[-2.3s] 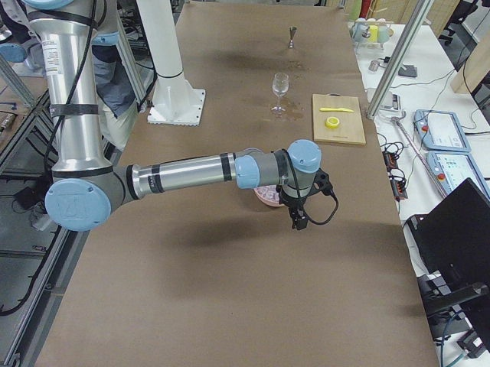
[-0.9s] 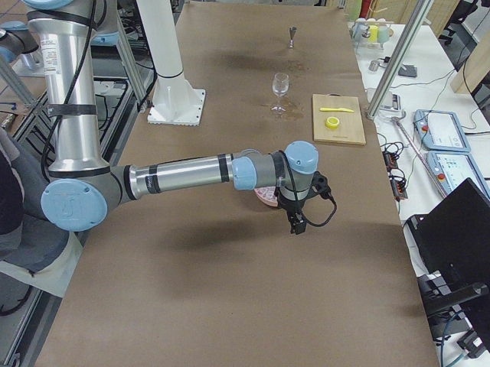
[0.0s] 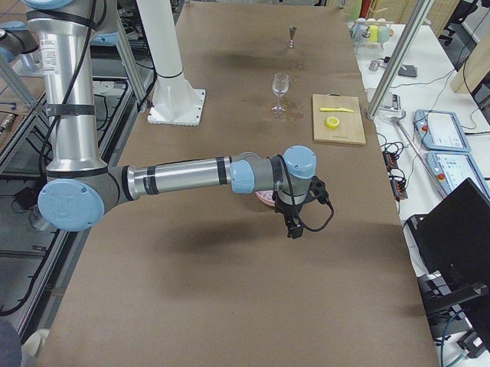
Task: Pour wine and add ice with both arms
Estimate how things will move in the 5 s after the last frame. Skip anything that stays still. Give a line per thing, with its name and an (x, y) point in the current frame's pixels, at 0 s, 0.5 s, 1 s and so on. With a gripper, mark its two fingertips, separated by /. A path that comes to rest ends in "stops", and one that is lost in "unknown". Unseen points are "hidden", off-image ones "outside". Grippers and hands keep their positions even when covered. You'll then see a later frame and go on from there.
robot's left gripper: outside/(279, 6) (284, 2)/(280, 8) (284, 8)/(281, 12) (289, 6)/(286, 11) (288, 13)/(285, 17) (289, 14)/(284, 18) (293, 18)/(288, 22) (291, 19)/(287, 23) (291, 22)/(286, 27) (290, 28)/(285, 34) (291, 32)/(287, 40)
robot's right gripper: (278, 214)/(290, 236) (276, 222)/(288, 245) (271, 226)/(282, 249) (270, 226)/(281, 250) stops

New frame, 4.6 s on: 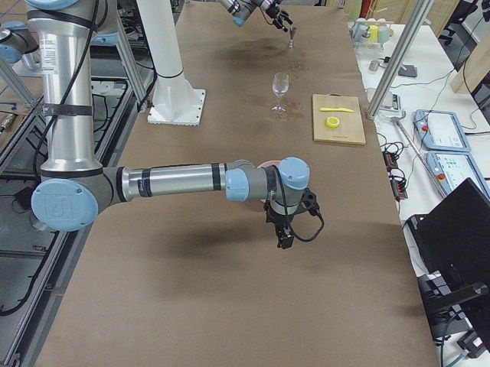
robot's left gripper: (290, 28)/(285, 35) (292, 33)/(287, 40) (294, 35)/(290, 42) (294, 36)/(290, 44) (293, 38)/(290, 46) (294, 41)/(291, 46) (293, 42)/(292, 44) (294, 44)/(293, 45) (297, 40)/(296, 41) (295, 36)/(294, 37) (294, 47)/(292, 49)

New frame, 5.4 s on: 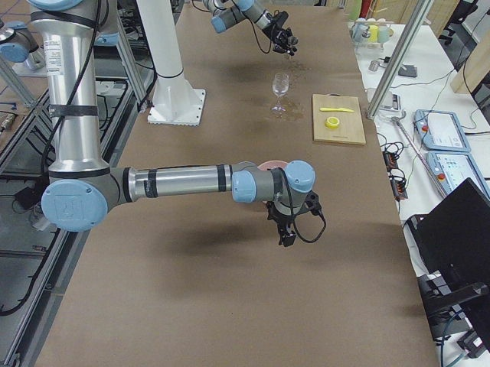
steel jigger: (291, 49) (285, 56) (281, 61) (282, 62) (282, 62) (284, 62) (285, 62) (287, 62) (287, 56) (295, 50) (299, 44)
robot's left gripper: (294, 54)/(292, 57) (289, 60)/(287, 64) (285, 65)/(283, 68) (285, 65)/(282, 68) (287, 65)/(284, 69) (288, 65)/(285, 68) (290, 66)/(287, 68) (291, 63)/(288, 66) (292, 59)/(290, 62) (300, 54)/(298, 57) (306, 50)/(305, 53)

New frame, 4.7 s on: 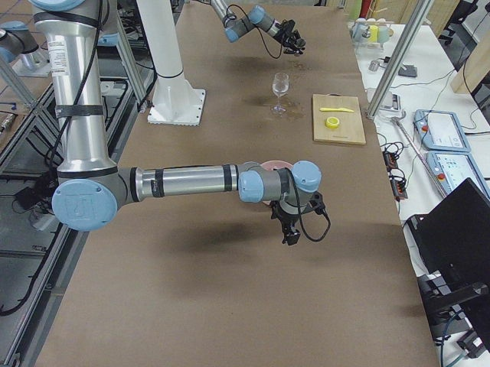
steel jigger: (299, 48) (299, 41) (292, 37) (285, 33) (282, 34) stops
robot's left gripper: (303, 53)/(301, 56) (303, 47)/(301, 49) (292, 39)/(290, 41) (285, 39)/(284, 40) (282, 39)/(281, 41) (282, 39)/(279, 42) (281, 35)/(275, 42) (276, 30)/(269, 36) (268, 26)/(261, 31) (280, 16)/(276, 20) (292, 8)/(292, 11)
robot's right gripper: (274, 220)/(285, 242) (275, 220)/(286, 242) (275, 220)/(287, 242) (275, 219)/(287, 241) (276, 219)/(287, 241) (275, 219)/(287, 241) (275, 219)/(287, 241) (276, 219)/(287, 241) (276, 218)/(288, 240) (279, 215)/(292, 236) (289, 201)/(301, 222)

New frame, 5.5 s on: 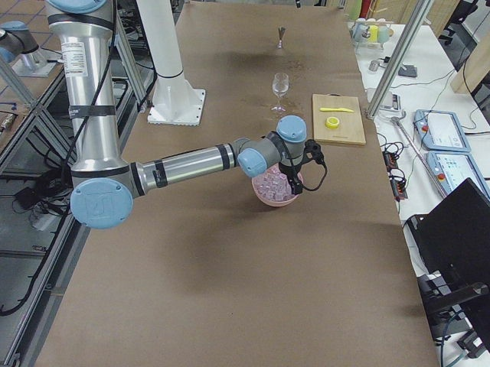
clear ice cube: (280, 184) (280, 184) (280, 184) (280, 184) (281, 183) (282, 182) (283, 180) (285, 170) (286, 132) (285, 106) (284, 92)
robot's right gripper: (284, 174)/(294, 193) (276, 164)/(283, 183) (272, 168)/(278, 185) (272, 172)/(277, 186) (274, 173)/(279, 185) (275, 174)/(279, 184) (276, 177)/(278, 183) (281, 166)/(283, 173) (288, 125)/(288, 131) (282, 91)/(281, 97) (282, 72)/(281, 78)

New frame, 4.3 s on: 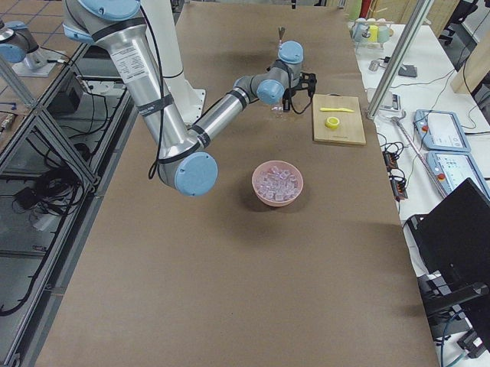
clear ice cube: (286, 112) (284, 98) (283, 85) (281, 74) hidden hidden hidden (280, 90) stops
robot's right gripper: (285, 104)/(285, 111) (282, 78)/(281, 84) (282, 71)/(281, 77) (283, 70)/(281, 76) (285, 65)/(282, 79) (283, 80)/(280, 97) (288, 115)/(288, 133) (293, 172)/(299, 193) (295, 204)/(305, 227) (301, 201)/(311, 224) (302, 198)/(312, 220)

